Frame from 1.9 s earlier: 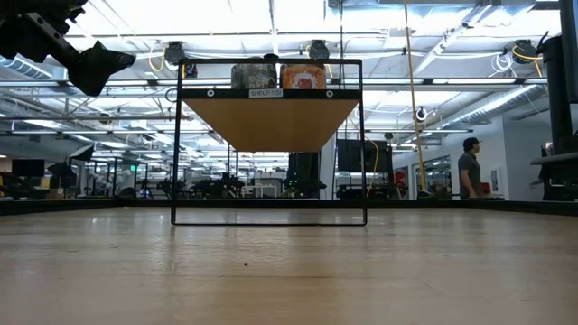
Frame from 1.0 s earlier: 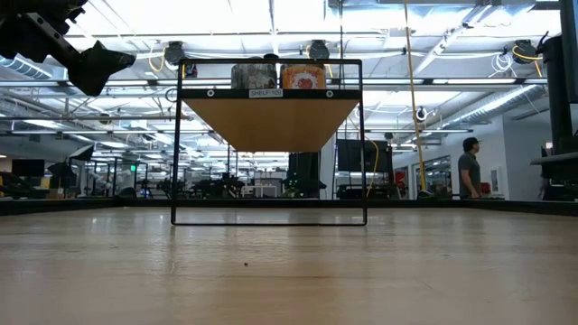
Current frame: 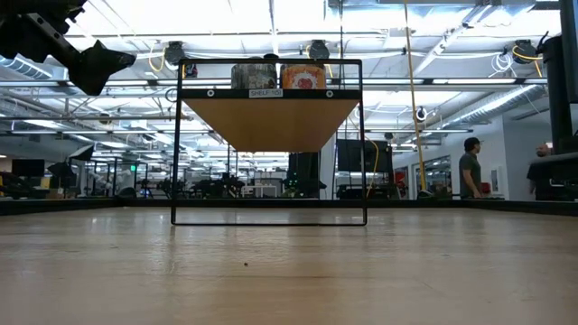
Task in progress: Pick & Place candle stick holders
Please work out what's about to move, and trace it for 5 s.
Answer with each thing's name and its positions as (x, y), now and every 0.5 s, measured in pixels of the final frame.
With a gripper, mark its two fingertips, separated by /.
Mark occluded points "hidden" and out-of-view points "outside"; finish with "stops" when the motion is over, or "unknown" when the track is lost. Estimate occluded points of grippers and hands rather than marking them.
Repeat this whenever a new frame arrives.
glass candle holder with orange label: hidden hidden hidden hidden (411, 11) (353, 6) (295, 19) (283, 43) (275, 52) stops
robot's left gripper: (133, 58)/(79, 4) (133, 58)/(79, 4) (134, 58)/(79, 4) (134, 57)/(80, 2) (134, 55)/(80, 1) (130, 42)/outside (128, 42)/outside (128, 42)/outside (128, 42)/outside (128, 42)/outside (124, 38)/outside
robot's right gripper: outside outside outside outside (525, 21)/(525, 21) (380, 6)/(380, 6) (314, 22)/(314, 22) (301, 44)/(301, 44) (294, 56)/(294, 56) (287, 54)/(287, 54) (282, 51)/(283, 51)

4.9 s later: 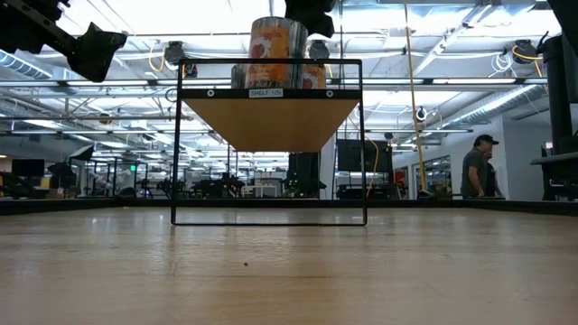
robot's left gripper: (124, 39)/outside (123, 38)/outside (123, 38)/outside (123, 38)/outside (124, 38)/outside (127, 40)/outside (130, 41)/outside (130, 41)/outside (130, 41)/outside (119, 18)/outside outside
robot's right gripper: (284, 52)/(284, 52) (278, 48)/(278, 49) (276, 67)/(276, 68) (273, 65)/(275, 67) (271, 51)/(275, 56) (265, 6)/(266, 9) (253, 51)/(253, 51) (258, 67)/(258, 67) (257, 52)/(257, 52) (310, 7)/(310, 7) outside

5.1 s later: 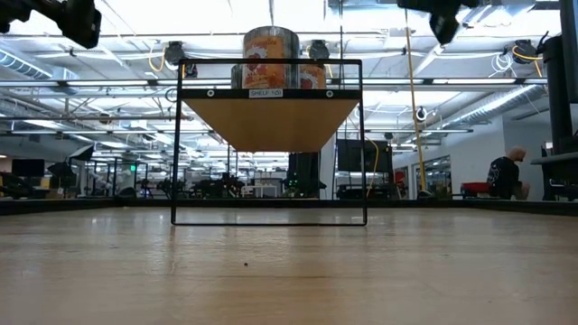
robot's left gripper: outside outside outside (111, 25)/outside (130, 52)/(79, 13) (131, 62)/(80, 24) stops
robot's right gripper: (392, 1)/(392, 1) (433, 40)/(433, 40) (462, 45)/(462, 45) (460, 79)/(460, 79) (452, 92)/(452, 92) (451, 96)/(451, 96) (450, 101)/(450, 101) (448, 90)/(448, 90) (447, 87)/(447, 87) stops

